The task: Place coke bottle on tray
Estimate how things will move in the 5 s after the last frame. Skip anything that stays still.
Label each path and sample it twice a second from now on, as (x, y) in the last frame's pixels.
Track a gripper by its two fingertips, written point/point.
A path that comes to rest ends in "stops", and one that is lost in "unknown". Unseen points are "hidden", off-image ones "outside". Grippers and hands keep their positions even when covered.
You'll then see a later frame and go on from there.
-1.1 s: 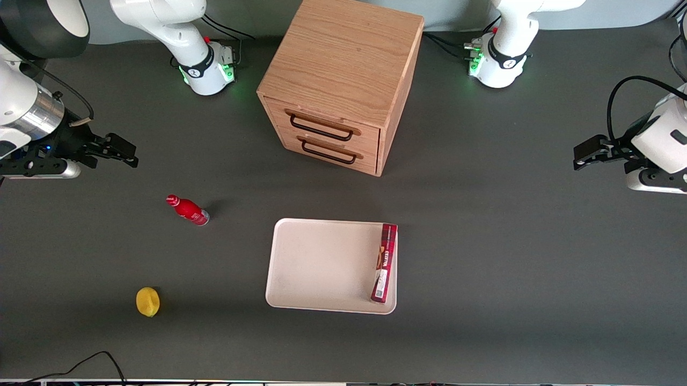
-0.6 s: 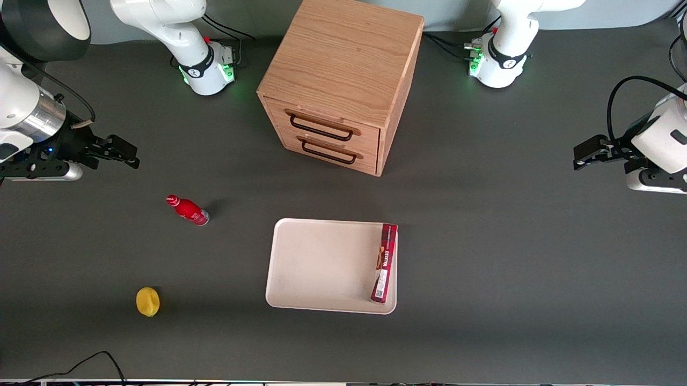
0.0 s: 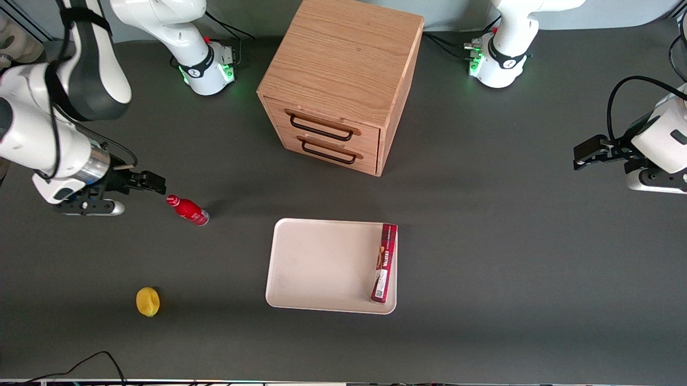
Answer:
red coke bottle: (189, 211) (189, 211) (189, 211) (191, 211) (180, 203) (185, 203) (190, 204) (219, 224) (272, 263) (275, 274) (277, 279)
gripper: (130, 191)/(163, 191) (155, 204)/(185, 204) (163, 204)/(189, 204) (173, 205)/(183, 205) (159, 197)/(169, 197) (106, 171)/(119, 171) (122, 191)/(135, 193) (198, 211)/(210, 215) (257, 257)/(267, 261) (262, 269)/(273, 273) (258, 270)/(278, 278)

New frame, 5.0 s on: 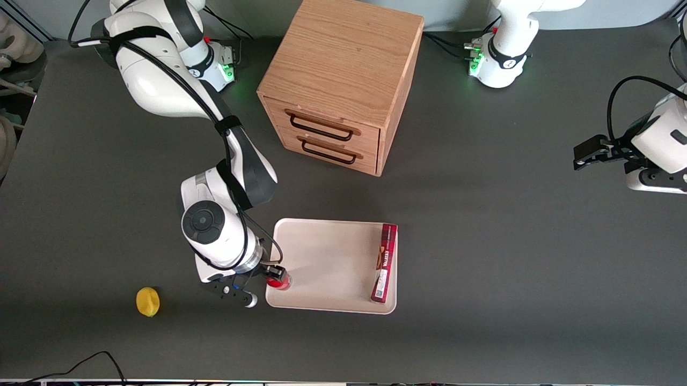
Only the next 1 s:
gripper: (258, 270)/(278, 278) (235, 256)/(267, 266) (150, 196)/(186, 199)

